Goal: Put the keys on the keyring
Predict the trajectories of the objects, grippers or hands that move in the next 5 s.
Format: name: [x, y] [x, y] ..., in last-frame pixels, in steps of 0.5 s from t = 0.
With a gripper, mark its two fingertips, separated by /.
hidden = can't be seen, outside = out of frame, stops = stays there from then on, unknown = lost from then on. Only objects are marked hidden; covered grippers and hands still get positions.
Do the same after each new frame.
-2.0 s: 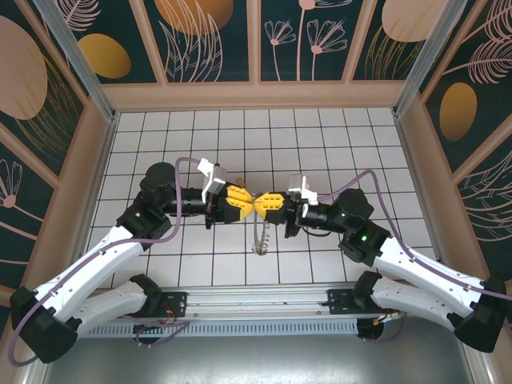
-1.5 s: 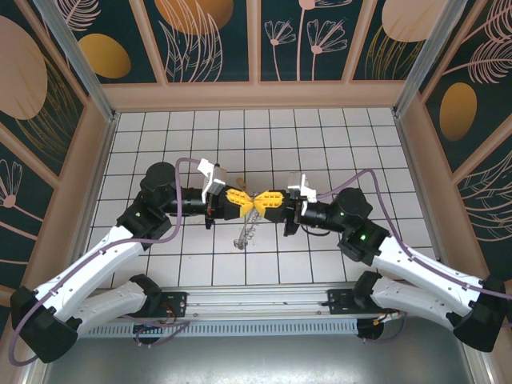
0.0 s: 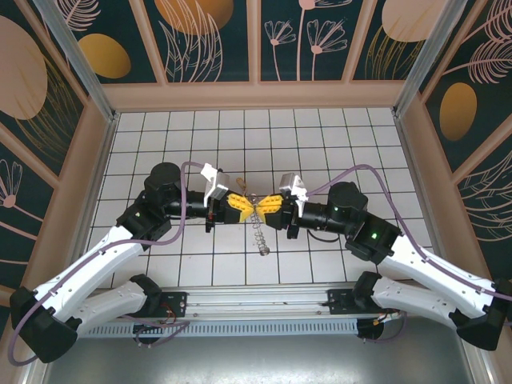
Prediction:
metal keyring holder with rings: [258, 225] [255, 224] [257, 226] [265, 224] [272, 221] [275, 220] [276, 220] [276, 220] [275, 220] [263, 221] [256, 220]
robot's left gripper: [253, 209]/[253, 209] [253, 209]/[253, 209] [254, 202]/[254, 211] [242, 180]/[249, 187] [238, 176]/[245, 178] [237, 183]/[243, 184] [240, 185]/[242, 185] [243, 184]/[243, 184] [244, 173]/[244, 173] [243, 175]/[243, 175] [243, 189]/[243, 189]
robot's right gripper: [257, 210]/[258, 206] [258, 209]/[258, 208] [262, 206]/[262, 206] [271, 202]/[272, 201] [278, 209]/[278, 209] [280, 206]/[280, 206] [280, 206]/[280, 206] [280, 206]/[281, 206] [280, 207]/[280, 207] [268, 206]/[269, 206] [259, 205]/[259, 205]

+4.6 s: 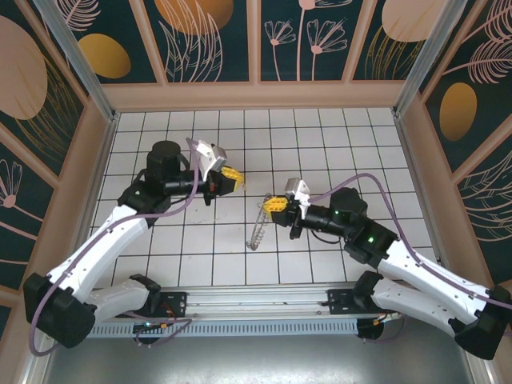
metal keyring holder with rings: [261, 222] [255, 220] [251, 218] [253, 215] [254, 213] [254, 216] [254, 217] [253, 217] [250, 217] [255, 215] [257, 217]
key with yellow tag: [242, 182] [246, 192] [248, 199] stops
robot's left gripper: [242, 178]/[242, 178] [243, 191]/[243, 191] [250, 195]/[250, 195] [251, 197]/[251, 197] [251, 196]/[251, 196] stops
robot's right gripper: [265, 207]/[265, 206] [258, 204]/[258, 203] [256, 202]/[256, 202] [257, 200]/[257, 199] [257, 200]/[257, 199] [256, 201]/[257, 200] [256, 201]/[256, 201] [255, 201]/[255, 201] [254, 203]/[254, 203] [259, 200]/[259, 200] [260, 199]/[260, 199]

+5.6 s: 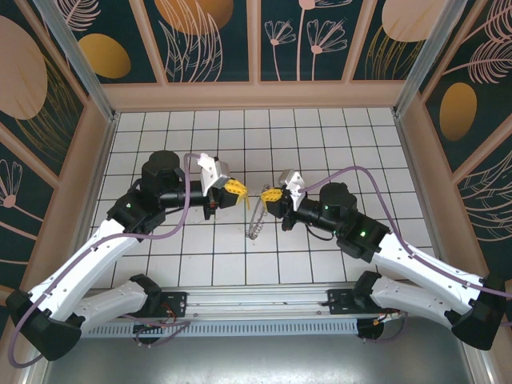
metal keyring holder with rings: [259, 212] [255, 209] [253, 210] [253, 213] [253, 212] [251, 213] [252, 211] [255, 208] [256, 206] [250, 206] [250, 215]
robot's right gripper: [262, 196]/[263, 196] [259, 195]/[259, 195] [256, 196]/[256, 195] [255, 197]/[255, 196] [255, 197]/[255, 197] [254, 199]/[254, 198] [256, 196]/[256, 196] [256, 193]/[257, 193] [260, 190]/[260, 190] [253, 191]/[253, 190] [250, 198]/[251, 197]

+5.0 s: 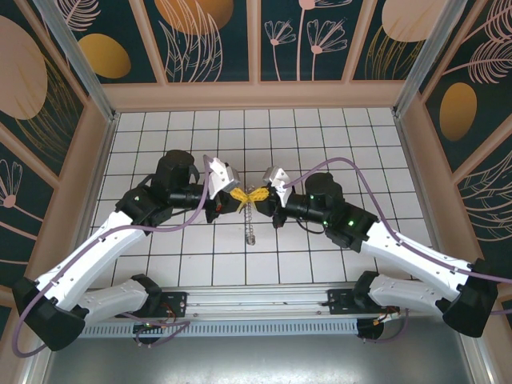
metal keyring holder with rings: [250, 215] [248, 215] [253, 212] [260, 206] [254, 211] [253, 214] [253, 213] [253, 210] [254, 210] stops
key with yellow tag: [244, 204] [245, 200] [244, 199] [244, 201] [247, 204] [250, 202] [250, 197] [250, 194] stops
robot's left gripper: [246, 198]/[246, 198] [246, 194]/[246, 194] [245, 191]/[245, 191] [247, 201]/[247, 201] [250, 204]/[250, 204] [252, 199]/[252, 199] [251, 189]/[251, 189] stops
robot's right gripper: [250, 198]/[251, 197] [252, 199]/[253, 198] [257, 198]/[258, 198] [260, 186]/[260, 186] [256, 191]/[257, 191] [257, 197]/[257, 196] [258, 199]/[259, 199] [260, 196]/[260, 195] [259, 193]/[259, 193] stops

